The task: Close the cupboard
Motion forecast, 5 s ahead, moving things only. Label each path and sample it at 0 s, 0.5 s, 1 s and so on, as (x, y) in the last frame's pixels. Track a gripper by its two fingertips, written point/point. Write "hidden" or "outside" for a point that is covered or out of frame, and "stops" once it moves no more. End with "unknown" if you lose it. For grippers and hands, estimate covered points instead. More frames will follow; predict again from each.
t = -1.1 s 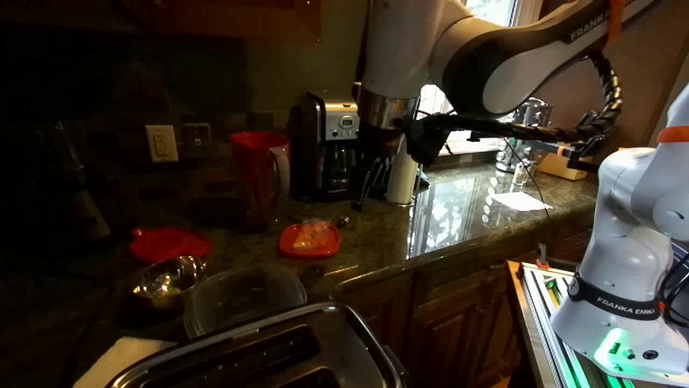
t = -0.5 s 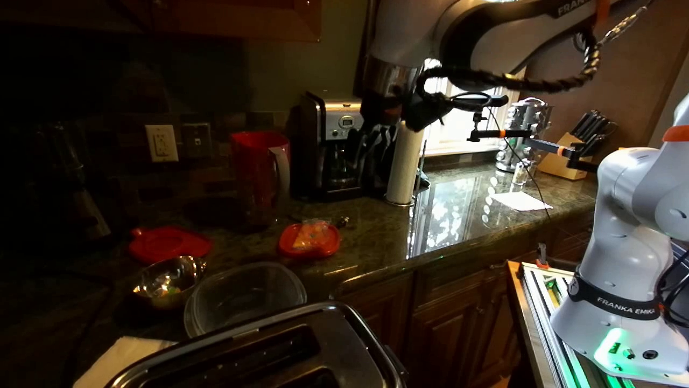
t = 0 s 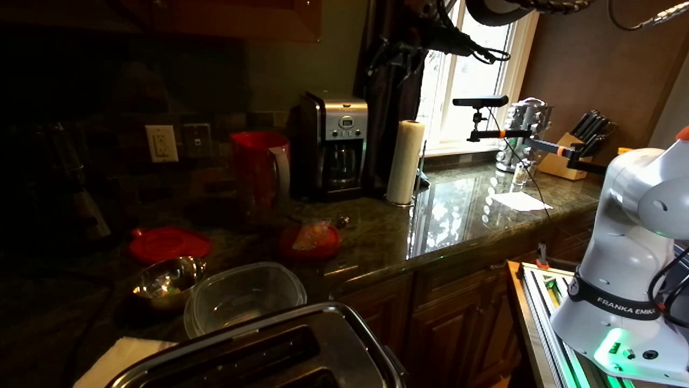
black robot gripper: (368, 73)/(397, 86) (367, 50)/(395, 68) outside outside outside outside outside (356, 8)/(370, 5) (351, 9)/(357, 4) (342, 2)/(348, 1) outside

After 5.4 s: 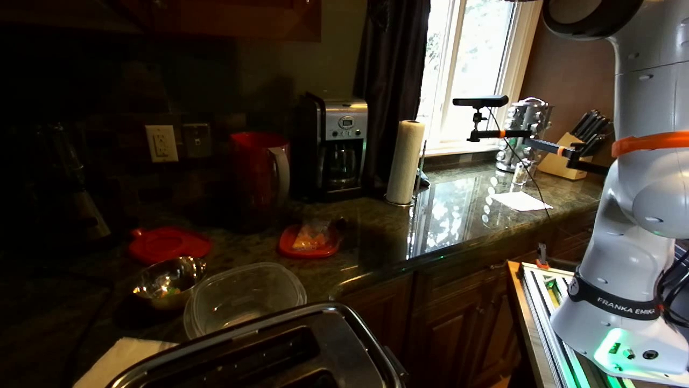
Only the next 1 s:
wooden cupboard door: (235, 18) (230, 16) (207, 13)

